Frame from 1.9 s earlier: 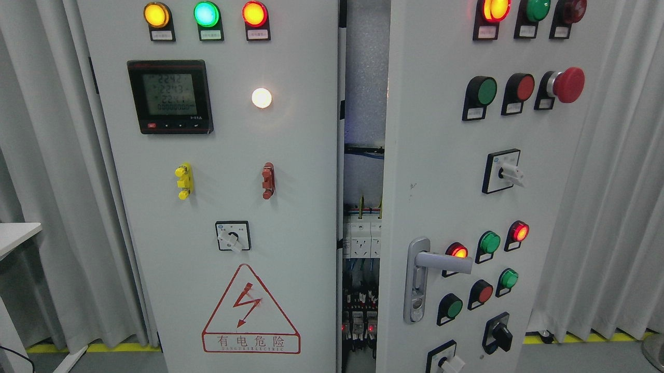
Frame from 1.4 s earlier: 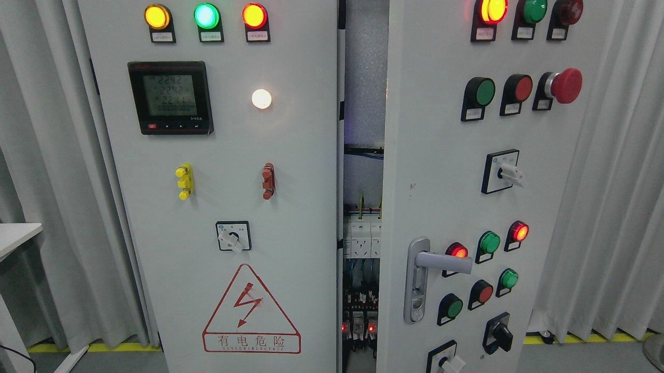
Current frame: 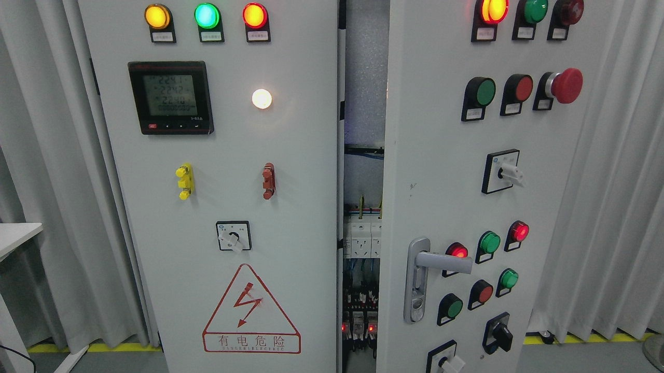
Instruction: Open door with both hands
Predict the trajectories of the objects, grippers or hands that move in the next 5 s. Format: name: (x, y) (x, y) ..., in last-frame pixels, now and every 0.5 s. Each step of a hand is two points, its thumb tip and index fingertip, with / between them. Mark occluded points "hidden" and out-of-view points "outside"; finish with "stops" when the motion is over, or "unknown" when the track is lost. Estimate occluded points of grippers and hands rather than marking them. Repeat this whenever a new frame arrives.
left robot hand: outside outside (255, 344)/(301, 360) (247, 294)/(298, 312) (232, 211)/(292, 232) (227, 153)/(297, 180) (250, 110)/(326, 138) (286, 98)/(360, 130) (322, 102)/(390, 138) (358, 106)/(421, 146) (382, 85)/(449, 128)

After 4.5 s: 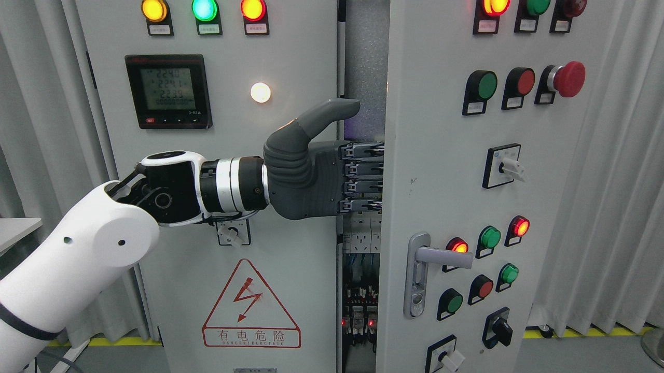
grey cabinet door with handle and push buttons: (479, 187) (490, 185) (519, 184) (558, 185) (591, 188) (610, 190) (618, 191) (622, 192) stops
left robot hand: (358, 106)/(421, 146) (382, 85)/(449, 128) (425, 60)/(499, 106) (488, 78)/(559, 129) (554, 89)/(626, 142) (631, 90)/(659, 147) (663, 90)/(663, 153) (663, 91)/(663, 155) (663, 95)/(663, 159) stops

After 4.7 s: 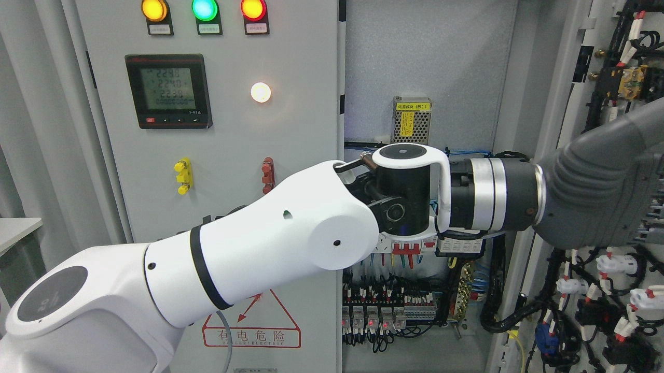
left robot hand: (663, 102)/(663, 167) (662, 98)/(663, 156) (634, 108)/(647, 157) (523, 163)/(578, 193) outside outside outside outside outside outside outside

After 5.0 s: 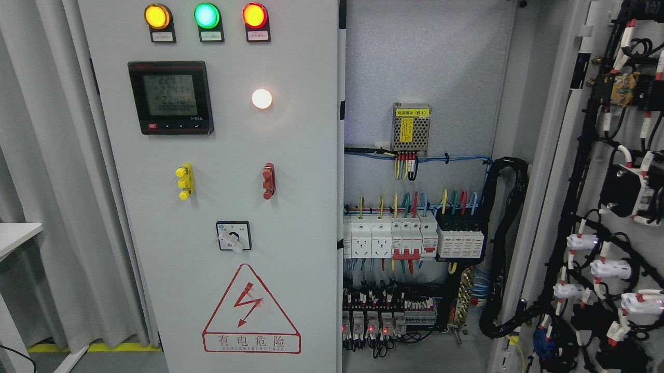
right robot hand: outside outside outside (435, 314)/(397, 272) (416, 258)/(382, 229) (396, 201)/(367, 187) (392, 194)/(360, 184) (388, 187)/(352, 181) (385, 184)/(345, 178) (386, 181)/(341, 176) (392, 179)/(342, 175)

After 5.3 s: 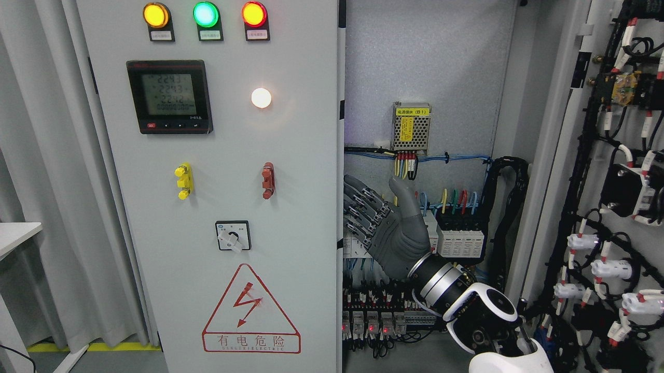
grey cabinet door with meter and warning sign: (230, 184) (230, 184) (228, 184) (227, 184) (220, 185) (173, 187) (103, 193) (65, 199) stops
right robot hand: (393, 178)/(341, 176) (389, 177)/(335, 176) (383, 175)/(328, 177) (377, 173)/(324, 178) (376, 173)/(324, 178) (372, 180)/(322, 184) (366, 188)/(312, 189) (346, 201)/(285, 200) (315, 218)/(246, 214) (267, 256)/(196, 247) (216, 302)/(143, 296)

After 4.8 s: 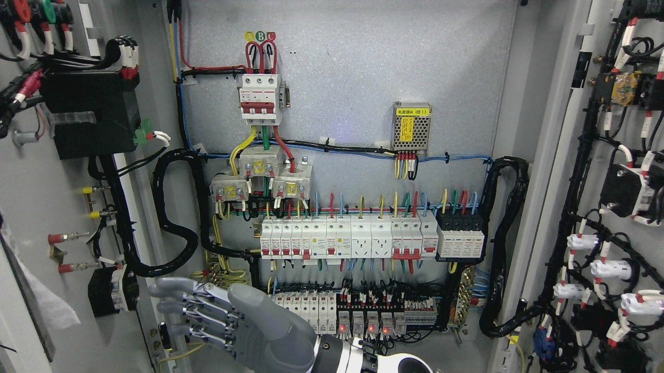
grey cabinet door with meter and warning sign: (60, 201) (60, 201) (60, 201) (60, 201) (58, 201) (54, 203) (50, 204) (47, 205) stops
right robot hand: (231, 289)/(158, 283) (192, 323)/(120, 318) (174, 326)/(102, 326) (156, 329)/(83, 334) (138, 336)/(67, 343) (118, 351)/(56, 354) (111, 361)/(49, 362) (113, 366)/(46, 369) stops

